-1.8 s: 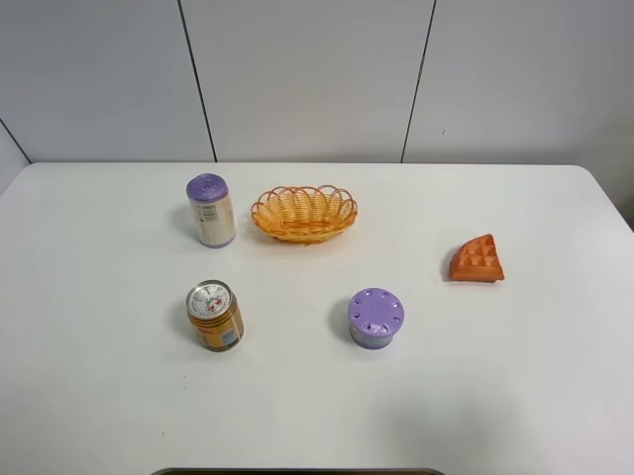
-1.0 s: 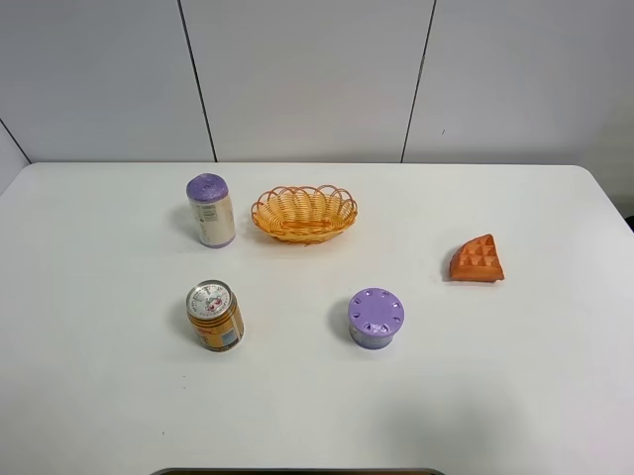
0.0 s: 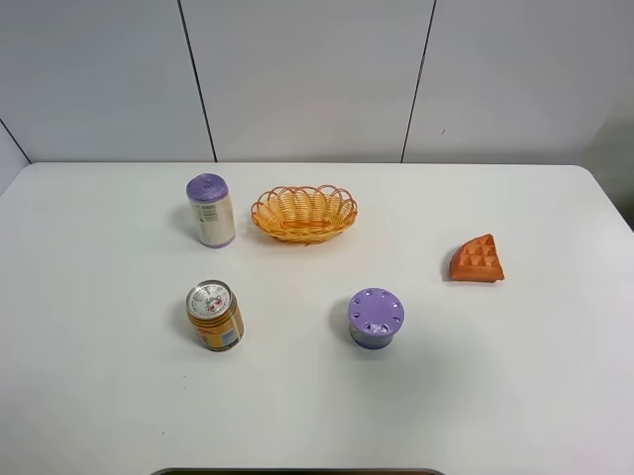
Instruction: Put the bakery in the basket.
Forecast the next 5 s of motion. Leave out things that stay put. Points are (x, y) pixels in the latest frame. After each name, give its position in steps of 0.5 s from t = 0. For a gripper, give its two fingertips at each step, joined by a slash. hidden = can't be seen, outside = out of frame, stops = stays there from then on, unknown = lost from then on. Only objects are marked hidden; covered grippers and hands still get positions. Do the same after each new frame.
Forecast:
black robot gripper: outside outside (596, 100)/(632, 121) (530, 146)/(624, 163) (489, 191)/(570, 205) (465, 223)/(538, 234) (452, 248)/(520, 258) (448, 258)/(513, 267) (445, 264)/(509, 272) (448, 266)/(506, 272) (455, 265)/(503, 268)

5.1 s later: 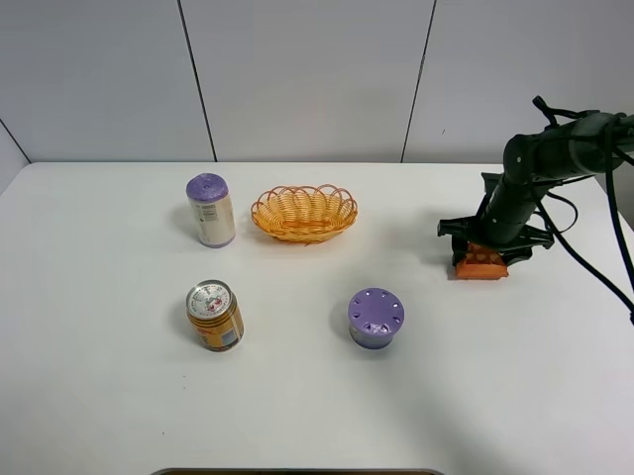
orange waffle wedge: (482, 259) (487, 257) (495, 215) (458, 162) (384, 129) (327, 133) (306, 167) (303, 195) (302, 209) stops
black robot gripper: (456, 265)/(502, 267) (459, 263)/(507, 264) (467, 221)/(518, 222) (426, 164)/(485, 165) (354, 127)/(413, 132) (301, 131)/(354, 134) (281, 166)/(331, 169) (279, 194)/(327, 197) (278, 205)/(327, 208) (273, 208)/(330, 211) (266, 207)/(336, 210)

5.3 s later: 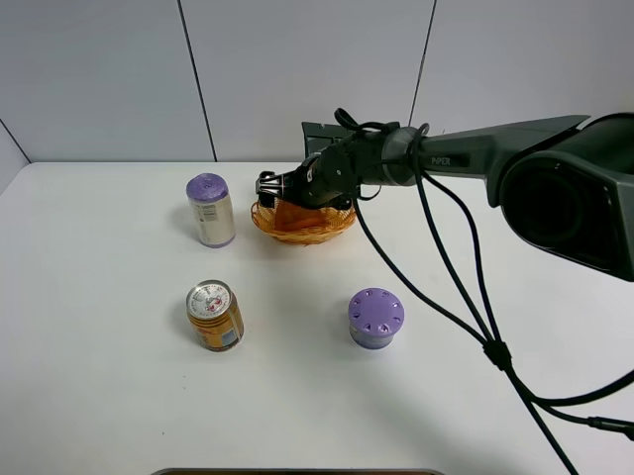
black robot gripper: (263, 207)/(339, 210) (266, 174)/(351, 176) (269, 123)/(369, 122) (294, 65)/(408, 63) outside outside outside outside outside outside outside

